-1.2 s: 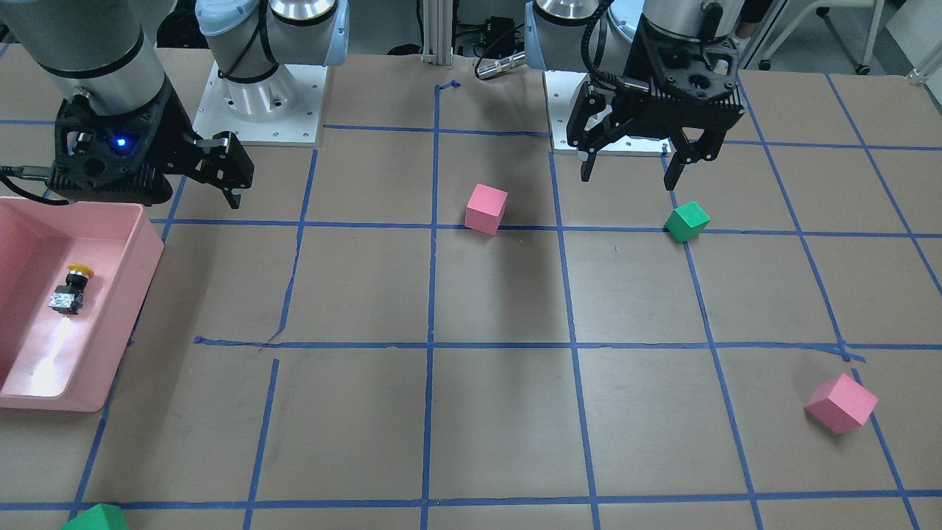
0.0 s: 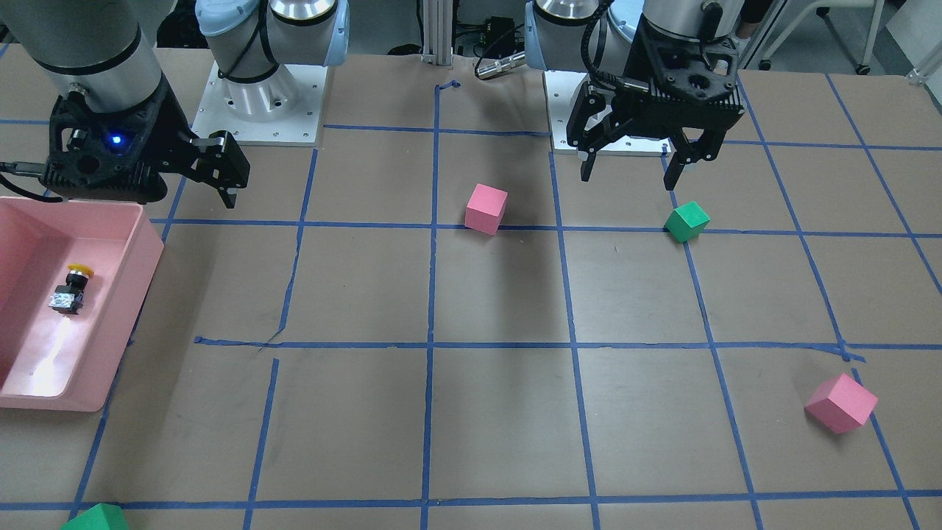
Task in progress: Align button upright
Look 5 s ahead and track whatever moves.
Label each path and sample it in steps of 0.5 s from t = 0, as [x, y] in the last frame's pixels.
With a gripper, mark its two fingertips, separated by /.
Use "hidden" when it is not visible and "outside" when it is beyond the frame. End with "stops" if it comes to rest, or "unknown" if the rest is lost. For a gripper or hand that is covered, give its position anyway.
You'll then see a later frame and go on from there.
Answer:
robot's right gripper: [230, 202]/[151, 198] [215, 210]/[136, 203] [159, 220]/[83, 207] [105, 231]/[30, 215] [46, 246]/outside [14, 261]/outside [6, 272]/outside [36, 277]/outside [41, 282]/outside [55, 285]/outside [67, 292]/[13, 282]

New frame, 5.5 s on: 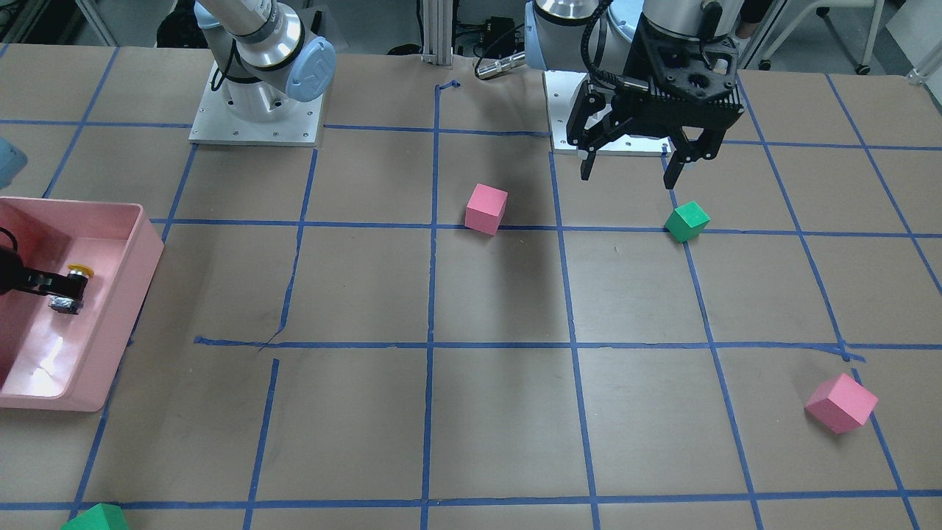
yellow-capped black push button: [69, 290] [69, 290] [60, 288] [46, 285] [29, 278] [24, 270] [48, 263] [107, 262] [172, 266] [228, 271] [283, 284]
robot's left gripper: [664, 187]/[587, 180] [664, 187]/[587, 180] [664, 187]/[587, 180] [664, 187]/[587, 180] [662, 186]/[586, 179] [661, 186]/[586, 178] [661, 178]/[585, 171] [660, 168]/[585, 162] stops
robot's right gripper: [78, 293]/[25, 284] [84, 292]/[37, 283] [77, 290]/[53, 286] [64, 289]/[39, 284] [48, 279]/[23, 274] [25, 274]/outside [50, 266]/[19, 262] [126, 263]/[94, 258] [193, 265]/[163, 260] [245, 270]/[216, 265] [303, 286]/[274, 281]

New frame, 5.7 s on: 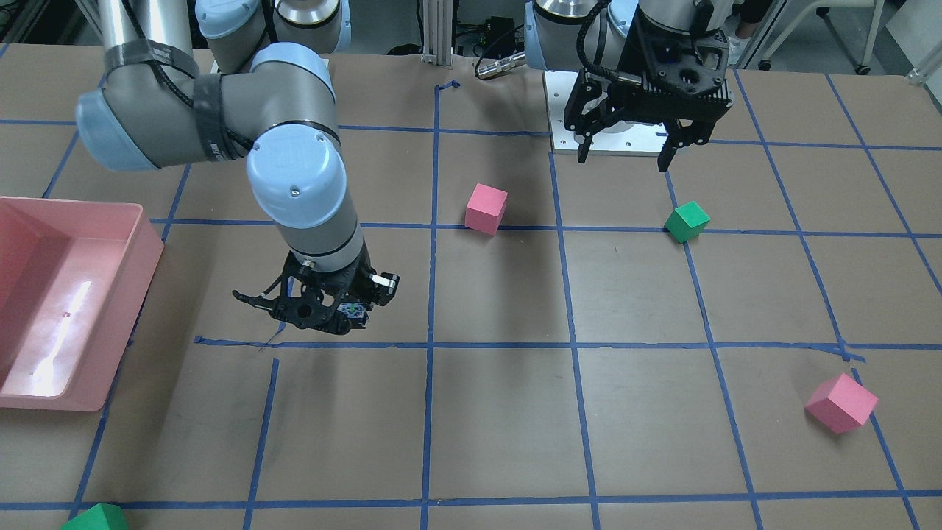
yellow-capped black push button: [356, 302] [388, 312] [403, 318] [416, 324] [424, 338] [431, 354] [440, 363] [448, 372] stops
robot's right gripper: [369, 303]/[343, 297] [398, 315]/[373, 308] [422, 327]/[398, 320] [426, 327]/[402, 320] [430, 342]/[406, 336] [439, 358]/[416, 352] [458, 372]/[435, 366] [460, 375]/[437, 370] [468, 376]/[429, 368] [472, 371]/[419, 363] [447, 348]/[392, 345]

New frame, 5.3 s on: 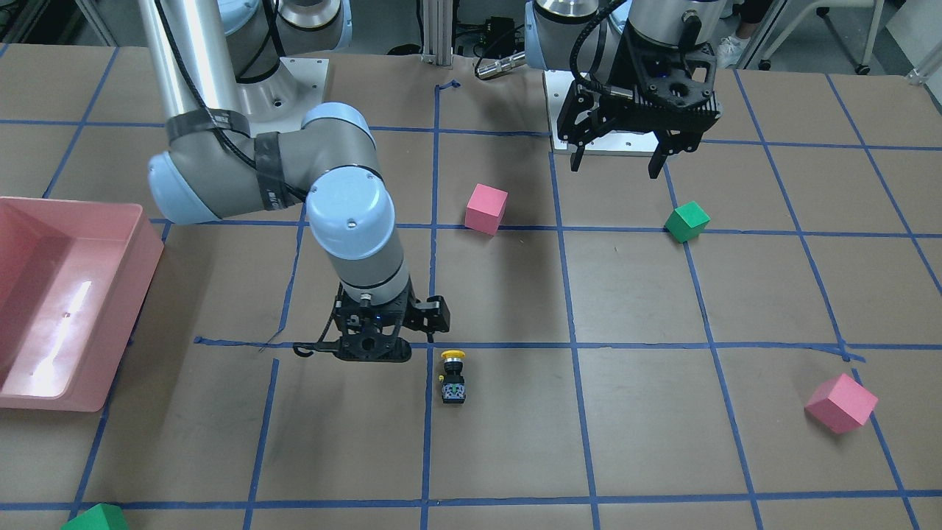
yellow-capped black push button: [452, 377] [452, 377] [452, 377] [452, 377] [452, 377] [452, 377] [452, 377] [449, 375] [444, 372] [439, 367] [435, 352]
robot's left gripper: [648, 176]/[577, 170] [607, 229]/[542, 226] [544, 275]/[486, 274] [513, 310]/[456, 306] [493, 336]/[439, 331] [481, 358]/[429, 352] [467, 365]/[429, 359] [459, 366]/[435, 362] [456, 365]/[432, 362] [446, 346]/[420, 347] [434, 291]/[411, 296]
robot's right gripper: [430, 337]/[372, 336] [370, 305]/[308, 304] [325, 270]/[259, 269] [296, 230]/[225, 232] [269, 221]/[195, 220] [253, 204]/[175, 201] stops

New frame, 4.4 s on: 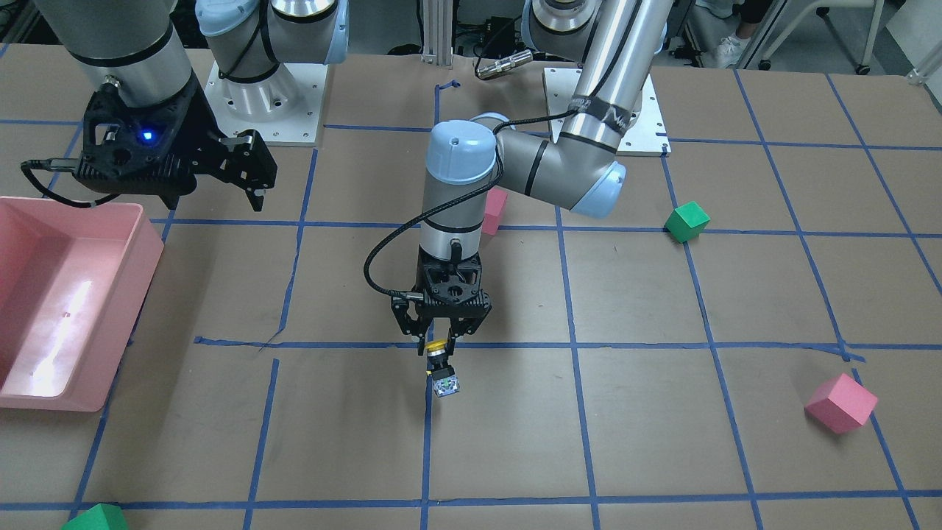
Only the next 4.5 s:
yellow-capped black push button: [440, 370] [436, 354] [431, 339] [427, 323] stops
robot's left gripper: [448, 353]/[422, 354] [438, 296]/[414, 300] [418, 289]/[397, 296] [434, 309]/[414, 318] [432, 310]/[413, 320] [453, 306]/[408, 326] [500, 253]/[441, 264] [589, 192]/[518, 179] [648, 172]/[574, 161] [670, 175]/[594, 166]

